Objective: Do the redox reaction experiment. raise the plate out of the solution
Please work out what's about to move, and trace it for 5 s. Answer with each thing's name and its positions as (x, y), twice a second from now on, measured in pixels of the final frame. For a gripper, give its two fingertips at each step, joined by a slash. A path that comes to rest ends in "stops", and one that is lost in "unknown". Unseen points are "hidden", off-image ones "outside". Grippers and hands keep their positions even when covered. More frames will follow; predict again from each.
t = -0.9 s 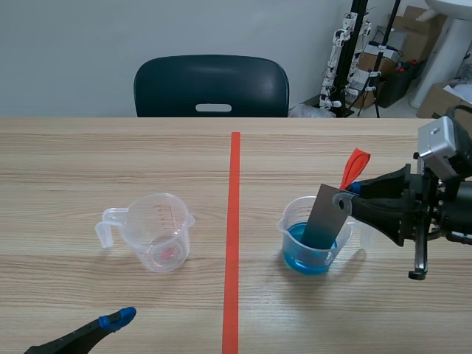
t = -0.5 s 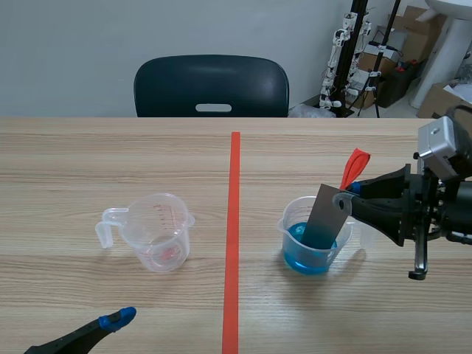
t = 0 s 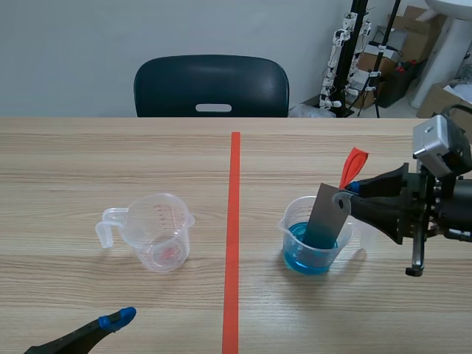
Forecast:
metal plate with red ribbon: (324, 221) (324, 220) (322, 211) (320, 203) (318, 194) (334, 178) (351, 153) (353, 145) (354, 146) (360, 133) (358, 129)
robot's left gripper: (139, 328)/outside (139, 328)/outside (139, 329)/outside outside outside outside (137, 182)/(137, 182) (194, 165)/(194, 165) (257, 166)/(257, 166) (267, 192)/(267, 192) (269, 186)/(269, 186)
robot's right gripper: (345, 194)/(345, 194) (346, 192)/(346, 191) (346, 190)/(346, 189) (348, 174)/(348, 173) (336, 159)/(337, 158) (353, 139)/(353, 138) (381, 96)/(382, 93) (385, 91)/(386, 89) (386, 90)/(386, 89) (391, 76)/(392, 75) (390, 70)/(390, 70)

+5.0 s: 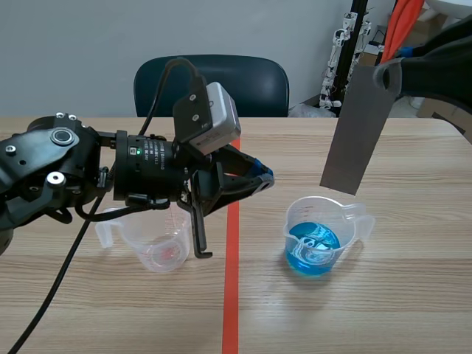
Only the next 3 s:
metal plate with red ribbon: (358, 129) (360, 125) (361, 125) (359, 121) (358, 119) (358, 119) (361, 124)
robot's right gripper: (390, 70)/(390, 70) (392, 66)/(392, 65) (392, 66)/(392, 65) (392, 60)/(392, 60) (392, 61)/(392, 60) (392, 61)/(392, 60) (392, 65)/(392, 64)

